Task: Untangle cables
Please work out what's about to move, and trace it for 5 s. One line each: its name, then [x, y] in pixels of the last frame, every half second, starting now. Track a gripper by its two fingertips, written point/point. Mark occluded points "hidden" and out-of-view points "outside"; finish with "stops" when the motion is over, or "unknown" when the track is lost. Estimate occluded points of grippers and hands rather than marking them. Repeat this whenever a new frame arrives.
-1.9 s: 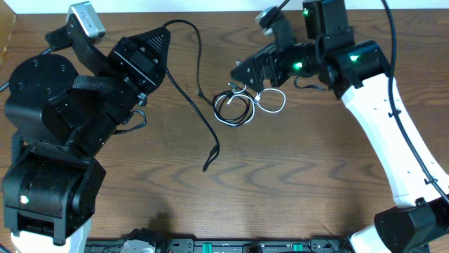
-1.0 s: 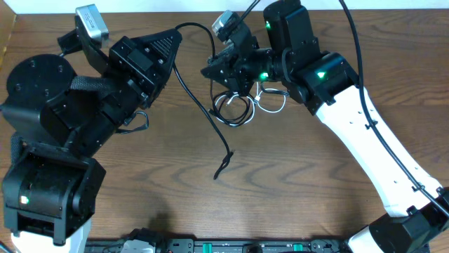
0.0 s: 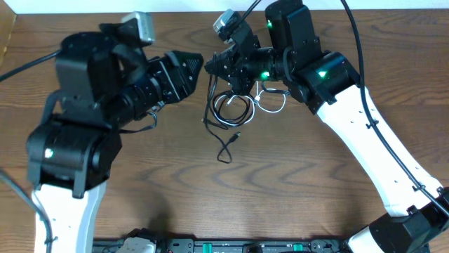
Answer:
long black cable: [217, 115] [218, 117] [219, 119] [215, 118] [206, 105] [179, 51] [181, 44] [137, 49] [128, 60] [125, 63] [125, 63]
robot's left gripper: [182, 61]/[202, 57] [202, 70]/[221, 74] [213, 67]/[225, 70] [217, 66]/[221, 67] [210, 39]/[212, 40] outside outside [81, 0]/outside [45, 70]/[70, 53] [112, 96]/[130, 71] [144, 109]/[155, 92]
robot's right gripper: [207, 67]/[207, 67] [207, 66]/[207, 66] [205, 68]/[205, 68] [205, 68]/[205, 68] [206, 72]/[216, 60] [245, 71]/[269, 63] [251, 99]/[274, 88] [247, 120]/[272, 105] [242, 121]/[270, 105] [245, 121]/[275, 108] [246, 122]/[277, 108]

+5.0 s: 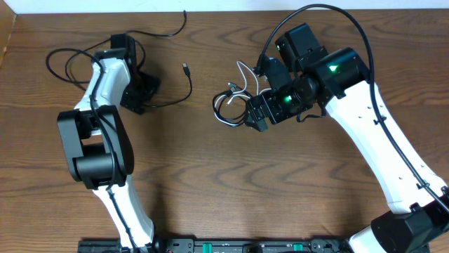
long black cable: [125, 63] [118, 47] [113, 40] [112, 42] [112, 42] [114, 35] [114, 31] stops
robot's left gripper: [144, 109]/[155, 92] [132, 66]/[133, 65] [98, 56]/[119, 35] [104, 85]/[117, 74] [113, 86]/[114, 85] [125, 59]/[125, 58] [119, 67]/[137, 50] [160, 62]/[181, 48] [227, 78]/[252, 76] [238, 74]/[248, 74] [252, 71]/[253, 71]
robot's right gripper: [246, 122]/[277, 108] [247, 124]/[278, 110] [247, 124]/[278, 111] [248, 126]/[279, 113] [248, 127]/[279, 114] [249, 128]/[280, 115] [252, 124]/[285, 114] [310, 88]/[345, 95] [324, 93]/[359, 104] [318, 101]/[350, 112] [315, 101]/[347, 112]

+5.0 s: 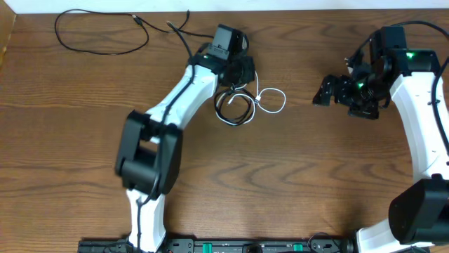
shorter black cable: [234, 105] [265, 98] [248, 115] [254, 105] [251, 112] [249, 118] [256, 118] [279, 109] [301, 99] [304, 97] [292, 102]
white cable: [248, 98] [267, 70] [259, 73] [263, 59] [261, 61] [260, 63] [250, 67] [229, 72] [208, 77] [202, 90] [213, 104]
robot's left gripper: [252, 71]/[253, 71] [270, 32]/[271, 32] [275, 7]/[276, 6] [276, 2]/[277, 2] outside outside outside outside [91, 40]/[91, 38] [82, 60]/[83, 59] [121, 83]/[122, 82]
robot's right gripper: [315, 101]/[347, 112] [296, 93]/[325, 101] [264, 93]/[291, 94] [259, 84]/[285, 82] [271, 97]/[271, 97] [255, 89]/[281, 85] [234, 97]/[245, 94] [299, 89]/[299, 89] [340, 91]/[340, 91] [333, 91]/[333, 91] [297, 89]/[322, 97]

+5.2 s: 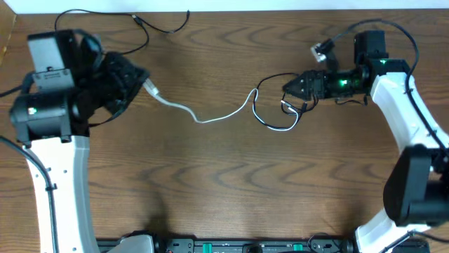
shorter black cable: [286, 103] [281, 107] [279, 109] [278, 110] [278, 110] [278, 110] [280, 109] [279, 108] [283, 112] [292, 114] [282, 107]
white cable: [219, 108] [217, 84] [212, 83] [211, 81] [212, 79] [213, 77] [220, 73] [250, 68] [288, 73] [299, 76] [294, 70]
robot's left gripper: [147, 71]/[148, 70] [158, 27]/[158, 26] [146, 26]/[146, 25] [145, 26]/[145, 24] [145, 26]/[145, 24] [145, 26]/[145, 24] [135, 36]/[135, 35] [121, 82]/[131, 64] [163, 95]/[179, 85] [211, 115]/[231, 115] [232, 100]/[251, 98]
robot's right gripper: [282, 88]/[298, 87] [218, 113]/[232, 87] [215, 102]/[227, 84] [217, 99]/[224, 89] [222, 94]/[225, 90] [224, 92]/[229, 86] [231, 84]/[231, 84] [263, 50]/[263, 50] outside outside outside

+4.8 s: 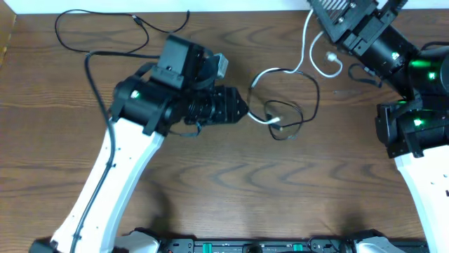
shorter black cable: [285, 107] [278, 106] [276, 117] [275, 117] [271, 112] [268, 111] [268, 115] [267, 119] [263, 121] [257, 122] [235, 119]
white cable: [298, 66] [288, 75] [288, 77] [287, 98] [276, 89] [267, 86] [261, 90] [256, 95] [251, 97] [246, 98] [253, 89]
robot's left gripper: [228, 110]/[248, 108] [219, 96]/[239, 93] [209, 106]/[224, 103] [238, 112]/[251, 110] [227, 112]/[241, 109] [222, 104]/[235, 99] [230, 105]/[242, 99] [238, 107]/[250, 102] [245, 109]/[258, 105] [240, 112]/[251, 109] [212, 107]/[215, 106]
robot's right gripper: outside [296, 2]/[296, 2] [293, 6]/[293, 6] [289, 37]/[289, 37] [269, 38]/[269, 38] [253, 55]/[253, 55] [241, 65]/[241, 65] [234, 66]/[234, 66] [224, 70]/[224, 70] [223, 60]/[223, 60] [244, 43]/[244, 43]

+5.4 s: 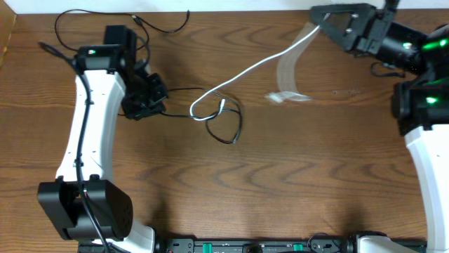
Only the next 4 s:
shorter black cable: [205, 112] [195, 112] [139, 105] [111, 128] [159, 100] [199, 89] [226, 82] [228, 83] [216, 84]
white cable: [265, 74] [280, 80] [247, 90] [146, 141] [151, 143] [171, 140] [191, 142] [200, 143] [204, 143]
robot's left gripper: [164, 108]/[165, 107] [186, 88]/[187, 87] [101, 95]/[101, 94] [112, 89]/[113, 88] [159, 34]/[159, 34] [213, 31]/[214, 31] [252, 10]/[252, 10] outside [193, 34]/[195, 13]
robot's right gripper: [312, 13]/[312, 13] [339, 42]/[339, 42] [386, 54]/[386, 54] [389, 55]/[389, 55] [298, 61]/[315, 65] [284, 70]/[308, 72] [224, 92]/[247, 76] [231, 86]/[231, 86] [228, 86]/[228, 86]

